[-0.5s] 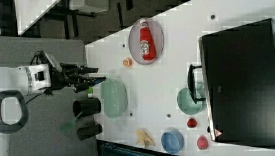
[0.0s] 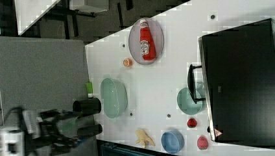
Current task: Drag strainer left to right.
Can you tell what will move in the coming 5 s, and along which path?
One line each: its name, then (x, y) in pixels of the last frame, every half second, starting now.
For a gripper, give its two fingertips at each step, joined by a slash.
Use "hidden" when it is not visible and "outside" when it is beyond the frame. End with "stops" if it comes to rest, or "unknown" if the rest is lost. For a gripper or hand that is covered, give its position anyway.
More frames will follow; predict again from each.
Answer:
green oval strainer: (113, 98) (113, 98) (113, 98) (114, 98) (115, 98) (119, 97) (126, 95) (134, 93) (144, 93) (154, 92) (161, 91)
black robot gripper: (81, 113)/(90, 136) (89, 107)/(95, 127) (96, 101)/(100, 118) (104, 95)/(106, 110) (113, 91)/(116, 108) (122, 88)/(125, 106) (131, 86)/(132, 104) (139, 83)/(140, 103) (152, 82)/(152, 102) (164, 80)/(164, 102) (166, 79)/(167, 102)

